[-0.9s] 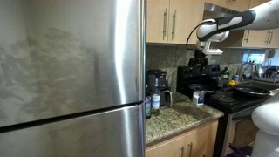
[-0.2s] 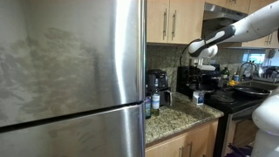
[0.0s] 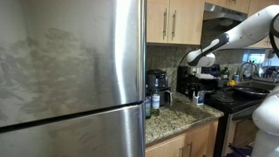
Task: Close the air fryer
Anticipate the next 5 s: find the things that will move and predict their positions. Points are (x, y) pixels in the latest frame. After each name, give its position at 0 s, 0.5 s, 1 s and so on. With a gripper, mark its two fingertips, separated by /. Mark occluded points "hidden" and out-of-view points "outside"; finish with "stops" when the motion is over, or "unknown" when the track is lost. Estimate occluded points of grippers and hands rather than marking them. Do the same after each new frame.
gripper: (196, 96)/(188, 97) (192, 94)/(184, 95) (187, 92)/(178, 91) (187, 93)/(180, 93) (185, 89)/(178, 90) (182, 84)/(174, 84) (185, 91)/(178, 91) (184, 88)/(178, 89) (176, 68)/(169, 67) (175, 78)/(168, 78) (172, 91)/(164, 92)

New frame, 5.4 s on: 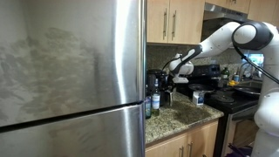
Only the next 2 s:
gripper: (171, 91)/(164, 92) (168, 94)/(161, 95) stops

